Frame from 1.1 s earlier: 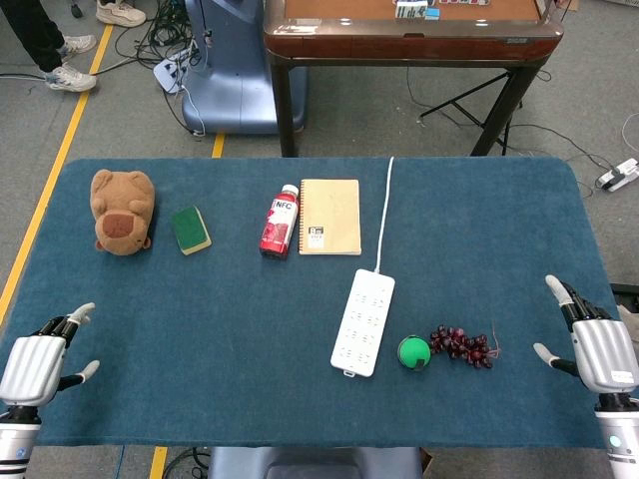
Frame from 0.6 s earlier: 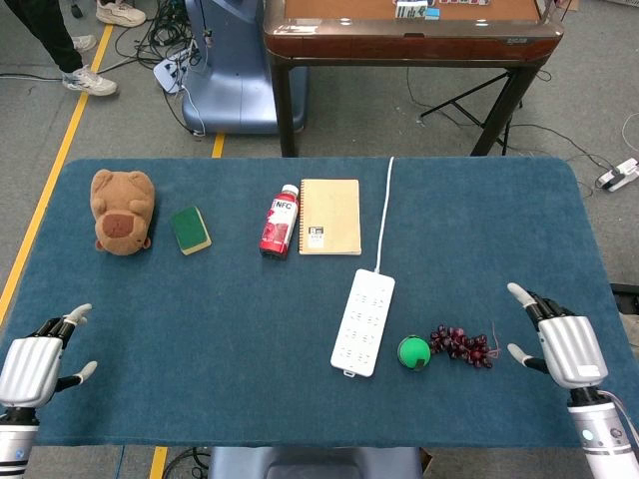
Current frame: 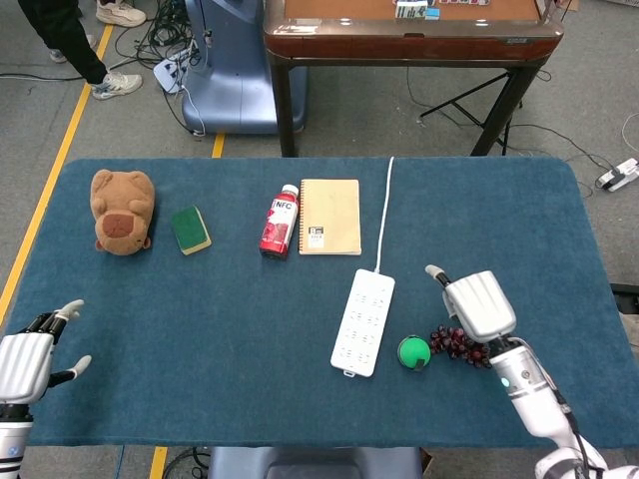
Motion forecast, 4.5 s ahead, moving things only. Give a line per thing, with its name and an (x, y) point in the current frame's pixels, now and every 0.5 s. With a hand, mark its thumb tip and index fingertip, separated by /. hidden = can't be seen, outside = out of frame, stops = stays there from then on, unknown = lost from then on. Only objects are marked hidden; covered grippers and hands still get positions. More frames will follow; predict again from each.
left robot hand: (89, 357)/(82, 302) (78, 358)/(69, 302) (74, 357)/(64, 301) (74, 357)/(64, 302) (74, 357)/(64, 302) (74, 356)/(64, 301) (74, 356)/(64, 302) (75, 357)/(66, 302) (78, 358)/(71, 304) (85, 362)/(80, 307)
right robot hand: (449, 311)/(428, 267) (409, 309)/(387, 271) (399, 309)/(382, 276) (395, 311)/(379, 281) (391, 312)/(376, 281) (388, 313)/(373, 283) (387, 313)/(372, 283) (388, 312)/(373, 281) (419, 309)/(402, 272) (490, 321)/(480, 285)

